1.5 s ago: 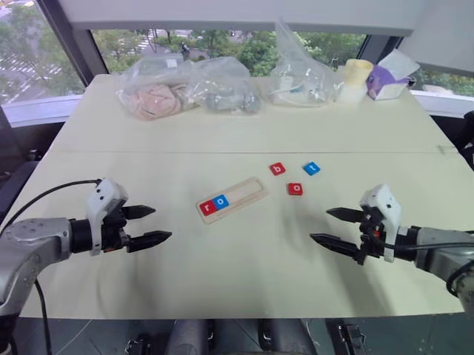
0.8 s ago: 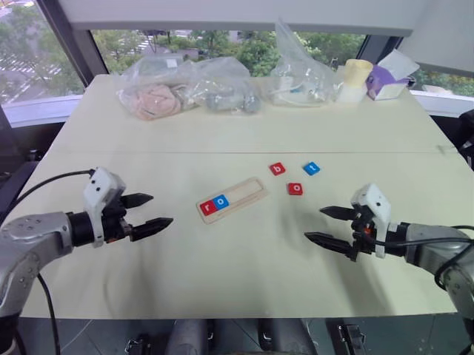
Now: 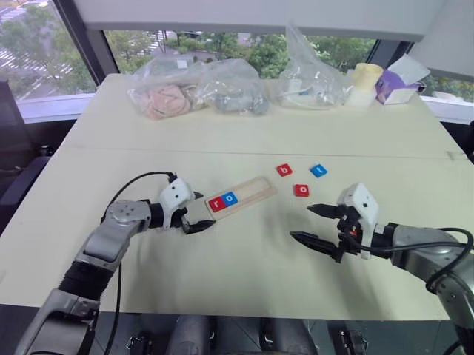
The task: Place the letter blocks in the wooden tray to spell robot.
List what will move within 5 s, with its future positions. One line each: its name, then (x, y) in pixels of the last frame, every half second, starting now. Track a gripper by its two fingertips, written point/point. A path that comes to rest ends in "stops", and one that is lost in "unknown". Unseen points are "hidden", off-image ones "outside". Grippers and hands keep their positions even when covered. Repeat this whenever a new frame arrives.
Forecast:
wooden tray: (241, 198) (242, 198) (244, 198) (240, 212) (238, 216) (235, 220) stops
red letter r block: (217, 204) (219, 204) (221, 204) (218, 214) (215, 215) stops
blue letter o block: (230, 199) (232, 199) (234, 198) (232, 212) (230, 214) stops
red letter b block: (284, 170) (285, 170) (286, 171) (282, 170) (280, 169) (277, 168) (279, 168) (276, 166) (302, 155) (321, 214) (319, 223)
red letter o block: (301, 190) (302, 191) (303, 191) (299, 191) (297, 189) (295, 188) stops
blue letter t block: (318, 171) (319, 171) (320, 172) (316, 171) (313, 169) (311, 167) (313, 168) hidden hidden (309, 165) (311, 166)
left gripper: (204, 195)/(216, 221) (209, 195)/(221, 220) (214, 195)/(226, 218) (212, 204)/(219, 231) (203, 194)/(210, 222) (195, 184)/(202, 213) (186, 183)/(195, 211) (176, 180)/(193, 206) (185, 178)/(201, 206) (207, 182)/(220, 212) (203, 189)/(214, 219)
right gripper: (307, 207)/(290, 233) (308, 207)/(290, 232) (309, 208)/(291, 232) (314, 209)/(295, 231) (311, 190)/(290, 208) (308, 170)/(285, 185) (297, 156)/(275, 169) (275, 156)/(264, 171) (301, 147)/(295, 156) (326, 214)/(313, 212) (327, 205)/(307, 211)

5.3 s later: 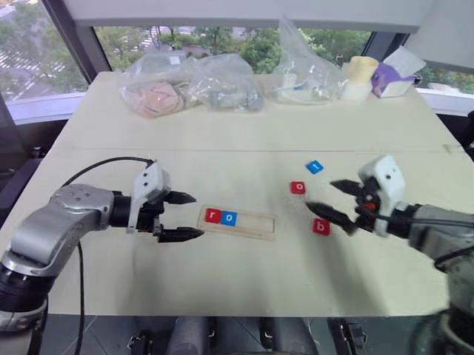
red letter b block: (321, 226) (319, 224) (303, 212) (267, 210) (246, 215) (244, 215) (243, 214) (241, 217) (241, 220) stops
left gripper: (197, 200)/(205, 232) (190, 208)/(197, 242) (185, 210)/(191, 245) (181, 215)/(188, 249) (180, 216)/(188, 250) (180, 213)/(189, 247) (183, 211)/(191, 244) (184, 210)/(193, 243) (184, 209)/(193, 242) (186, 205)/(195, 237) (187, 200)/(198, 231)
right gripper: (330, 183)/(305, 203) (322, 205)/(310, 227) (305, 203)/(298, 222) (269, 202)/(265, 218) (248, 206)/(244, 222) (247, 188)/(240, 213) (254, 176)/(244, 205) (257, 174)/(247, 203) (271, 158)/(256, 183) (283, 165)/(270, 183) (295, 173)/(284, 183)

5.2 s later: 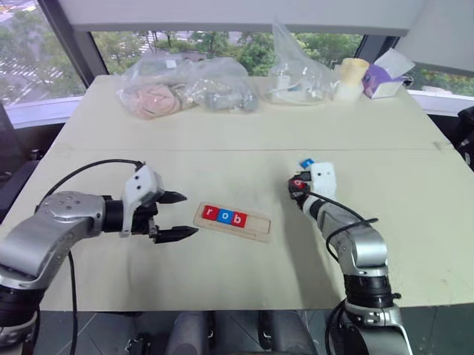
red letter o block: (298, 184) (306, 203) (306, 220) (304, 226) (304, 229) (262, 214) (256, 217) (252, 220) (252, 223) (251, 222) (248, 222)
left gripper: (187, 198)/(199, 229) (191, 201)/(200, 233) (193, 204)/(199, 238) (191, 210)/(196, 245) (184, 213)/(192, 246) (187, 209)/(194, 243) (188, 210)/(196, 243) (190, 210)/(199, 243) (190, 210)/(199, 242) stops
right gripper: (300, 176)/(290, 183) (316, 190)/(304, 203) (327, 201)/(312, 221) (318, 212)/(310, 241) (307, 223)/(305, 238) (267, 207)/(262, 223) (260, 211)/(255, 226) (256, 214)/(252, 229) (260, 203)/(250, 235) (277, 189)/(265, 219) (269, 192)/(258, 222)

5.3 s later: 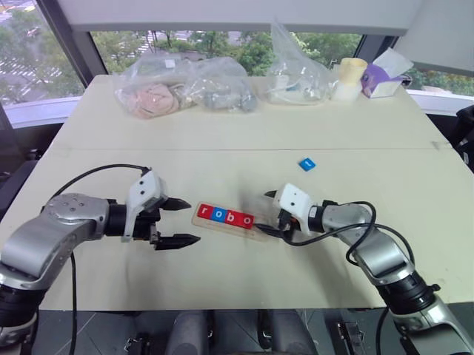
blue letter t block: (307, 164) (305, 164) (304, 163) (312, 164) (307, 186) (302, 209) (302, 223) (302, 223) (299, 226) (273, 221) (262, 221)
left gripper: (192, 206)/(201, 238) (193, 198)/(204, 228) (192, 186)/(205, 215) (190, 177)/(207, 205) (194, 178)/(209, 207) (198, 180)/(210, 209) (200, 187)/(212, 217) (198, 200)/(208, 234) (196, 206)/(204, 240) stops
right gripper: (264, 194)/(253, 224) (292, 171)/(274, 192) (310, 156)/(290, 167) (315, 158)/(302, 165) (318, 165)/(301, 175) (320, 172)/(300, 184) (330, 166)/(302, 180) (312, 200)/(300, 225) (304, 220)/(301, 235) (279, 214)/(276, 231) (268, 214)/(264, 230)

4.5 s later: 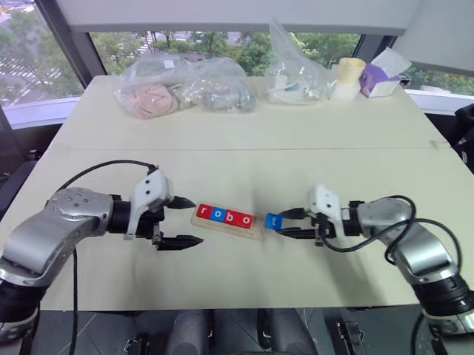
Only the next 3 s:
blue letter t block: (273, 221) (262, 221) (261, 223) (260, 223) stops
right gripper: (279, 214)/(276, 231) (268, 214)/(264, 230) (264, 212)/(261, 237) (271, 203)/(265, 231) (277, 195)/(269, 225) (274, 192)/(266, 222) (268, 192)/(262, 223)

